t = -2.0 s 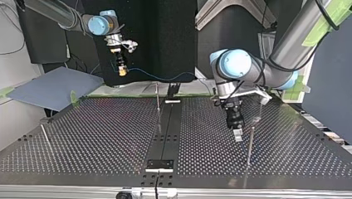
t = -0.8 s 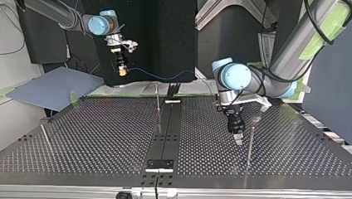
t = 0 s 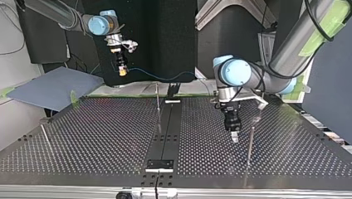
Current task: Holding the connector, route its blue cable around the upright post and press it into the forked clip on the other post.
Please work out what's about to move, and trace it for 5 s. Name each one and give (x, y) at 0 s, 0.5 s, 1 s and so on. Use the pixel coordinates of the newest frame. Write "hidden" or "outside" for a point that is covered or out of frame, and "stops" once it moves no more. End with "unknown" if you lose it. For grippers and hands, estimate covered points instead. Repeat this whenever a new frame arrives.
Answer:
robot's left gripper: (235, 138) (236, 138) (235, 134) (237, 132) (235, 132) (240, 137) (238, 138) (236, 135) (236, 133) (234, 133) (233, 130)

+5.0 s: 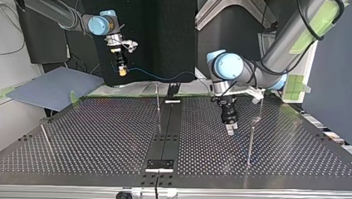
robot's left gripper: (233, 130) (230, 129) (227, 121) (224, 114) (223, 108) (220, 103) (216, 98) (215, 95) (211, 88) (202, 83) (191, 79)

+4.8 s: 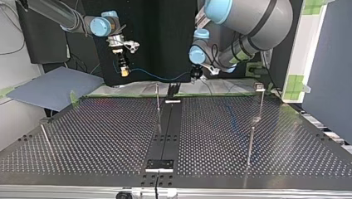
blue cable with connector: (206, 84) (206, 84) (206, 84) (206, 84) (208, 84) (210, 83) (210, 83) (209, 85) (206, 90) (203, 94) (202, 94)
robot's left gripper: (195, 81) (186, 78) (176, 79) (171, 79) (172, 78) (173, 79) (169, 78) (172, 83) (177, 86) stops

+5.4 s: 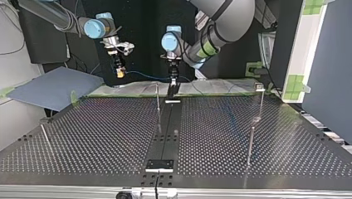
blue cable with connector: (202, 93) (201, 94) (199, 95) (199, 96) (199, 96) (199, 97) (198, 99) (197, 101) stops
robot's left gripper: (174, 83) (165, 81) (164, 82) (170, 86) (170, 86) (171, 85) (169, 88) (168, 91) (167, 94) stops
robot's right gripper: (122, 73) (118, 75) (116, 77) (117, 77) (117, 77) (117, 77) (118, 78) (117, 79) (118, 82) (117, 84) (118, 87)

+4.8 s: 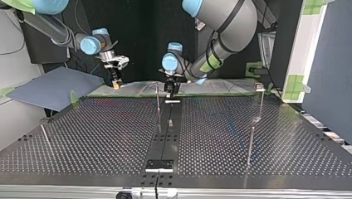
blue cable with connector: (197, 103) (197, 103) (197, 103) (198, 102) (200, 98) (202, 92) stops
robot's left gripper: (168, 96) (168, 97) (169, 97) (170, 94) (168, 89) (162, 80) (160, 78) (162, 80) (162, 80) (160, 78) (160, 75)
robot's right gripper: (118, 85) (116, 93) (117, 94) (117, 93) (118, 93) stops

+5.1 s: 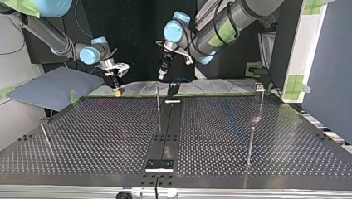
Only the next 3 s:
robot's left gripper: (161, 75) (164, 70) (173, 68) (183, 63) (191, 55) (199, 47) (198, 50)

